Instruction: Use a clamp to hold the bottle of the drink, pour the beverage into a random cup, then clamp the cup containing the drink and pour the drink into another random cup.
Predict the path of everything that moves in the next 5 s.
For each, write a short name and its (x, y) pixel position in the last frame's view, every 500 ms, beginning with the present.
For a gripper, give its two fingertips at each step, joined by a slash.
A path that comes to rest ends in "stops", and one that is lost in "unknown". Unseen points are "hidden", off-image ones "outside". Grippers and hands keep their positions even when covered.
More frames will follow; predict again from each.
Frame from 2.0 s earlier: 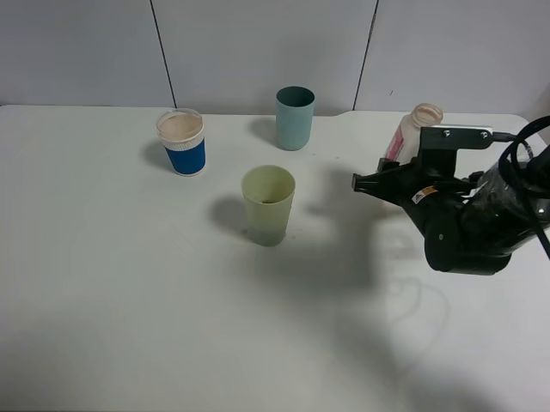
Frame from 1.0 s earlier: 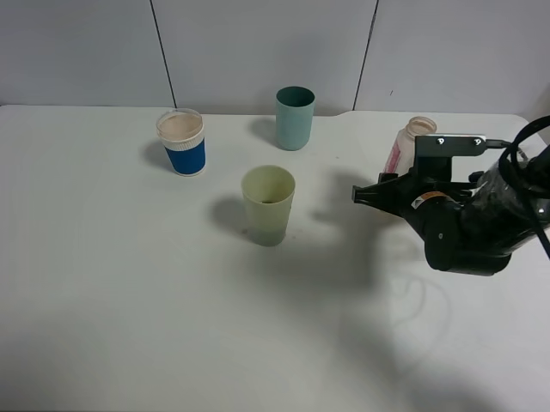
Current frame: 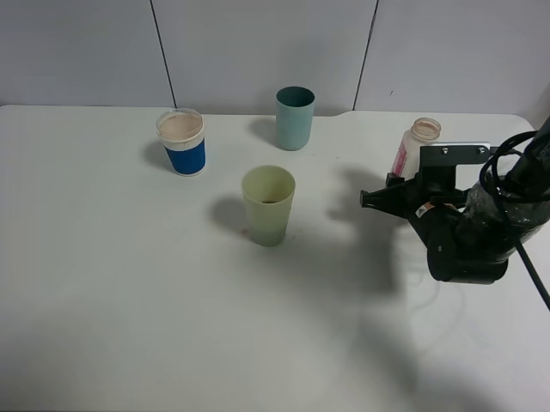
right gripper: (390, 177)/(430, 184) (390, 175)/(430, 183) (389, 175)/(431, 183) (383, 175)/(438, 183) (376, 169)/(449, 179) (385, 147)/(462, 155) (389, 119)/(467, 122) (387, 89)/(463, 85) (385, 59)/(460, 48) (396, 48)/(471, 32) (451, 88)/(528, 61)

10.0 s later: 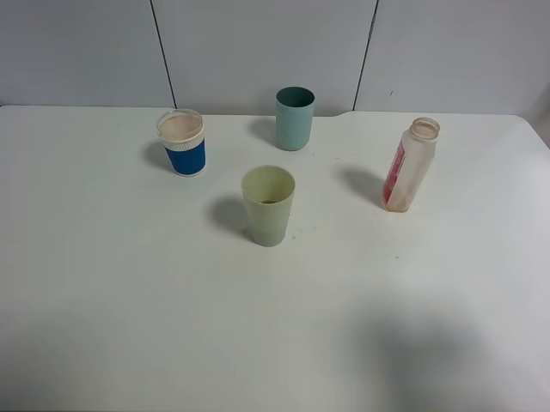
left gripper: outside outside outside (87, 74)/(10, 62) (170, 136)/(100, 112) (198, 188)/(135, 155) (222, 204)/(163, 166) (231, 222)/(177, 186) (240, 244)/(190, 206) (254, 240)/(205, 202) (266, 240)/(219, 203)

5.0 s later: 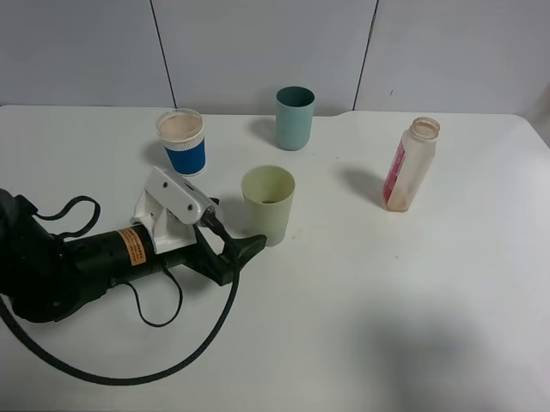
pale yellow-green cup: (268, 205) (268, 205) (268, 205) (268, 205) (268, 205) (268, 205) (269, 205) (273, 200) (257, 174) (191, 154) (131, 139)
left gripper: (266, 240)/(218, 203) (276, 235)/(230, 200) (281, 234)/(235, 199) (286, 235)/(240, 199) (296, 233)/(249, 197) (306, 229)/(260, 193) (308, 224)/(263, 190) (302, 218)/(268, 191) (288, 194)/(253, 168) (224, 171)/(187, 147) (165, 153)/(128, 132)

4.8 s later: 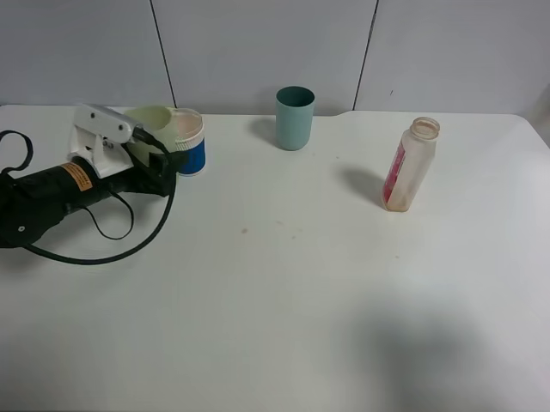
pale yellow-green cup: (151, 142) (100, 134) (97, 113) (98, 103) (99, 106) (102, 105) (109, 100) (114, 91) (129, 90) (130, 93) (124, 90)
left gripper: (186, 157)/(148, 135) (134, 148)/(98, 127) (132, 129)/(95, 107) (132, 122)/(97, 99) (132, 127)/(99, 104) (131, 129)/(101, 103) (136, 125)/(110, 98) (137, 116)/(115, 91) (149, 115)/(129, 89) (149, 119)/(131, 93) (142, 115)/(125, 89)

